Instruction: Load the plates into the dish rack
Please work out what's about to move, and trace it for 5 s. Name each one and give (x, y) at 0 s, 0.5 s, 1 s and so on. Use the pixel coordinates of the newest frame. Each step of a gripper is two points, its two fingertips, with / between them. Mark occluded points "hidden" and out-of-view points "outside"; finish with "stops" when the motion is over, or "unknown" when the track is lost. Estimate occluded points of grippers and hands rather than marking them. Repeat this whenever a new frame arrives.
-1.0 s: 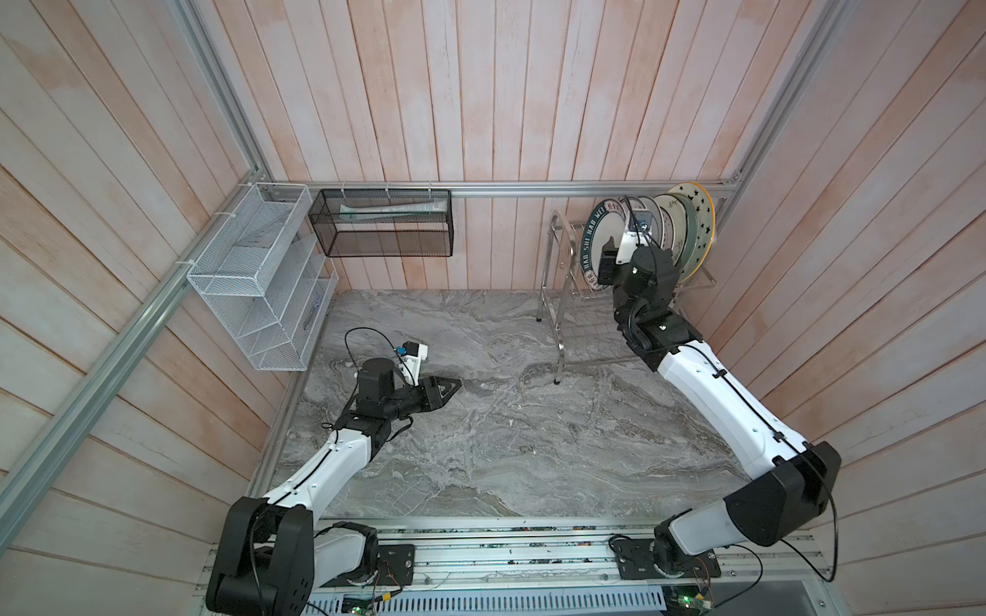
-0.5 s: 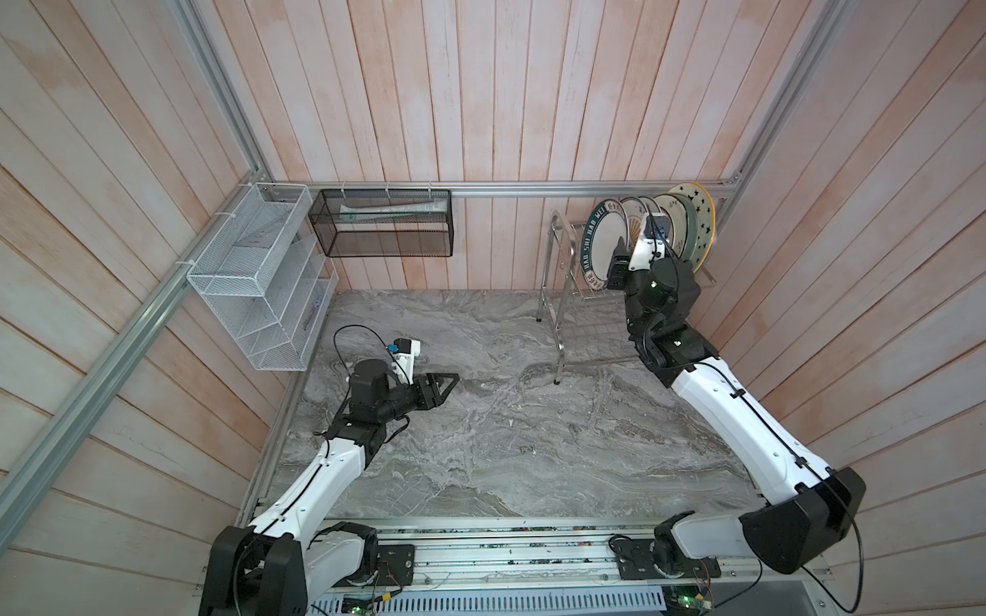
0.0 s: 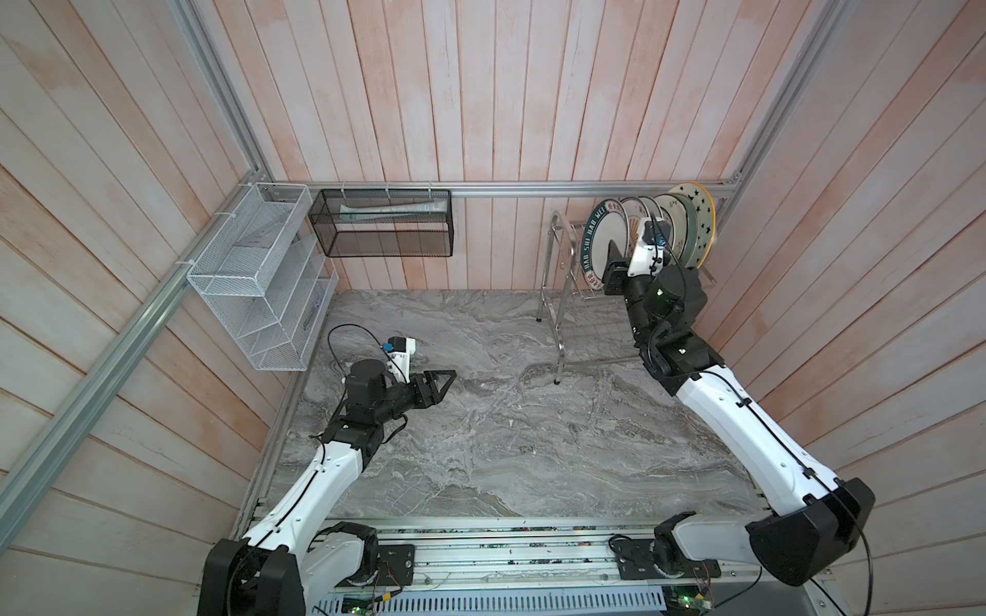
robot's left gripper: (438, 376)/(455, 374) (421, 356)/(440, 353) (407, 348)/(434, 338) (375, 343)/(409, 336) (338, 381)/(375, 372) (355, 379)/(390, 375) (370, 373)/(405, 373) stops
robot's right gripper: (610, 243)/(640, 242) (576, 287)/(604, 280) (577, 300)/(620, 295) (586, 314)/(630, 311) (594, 314)/(638, 312) (591, 318)/(633, 317) (592, 316)/(634, 315) (600, 326)/(642, 328) (617, 340)/(657, 343) (628, 364)/(667, 366) (630, 370)/(668, 373)

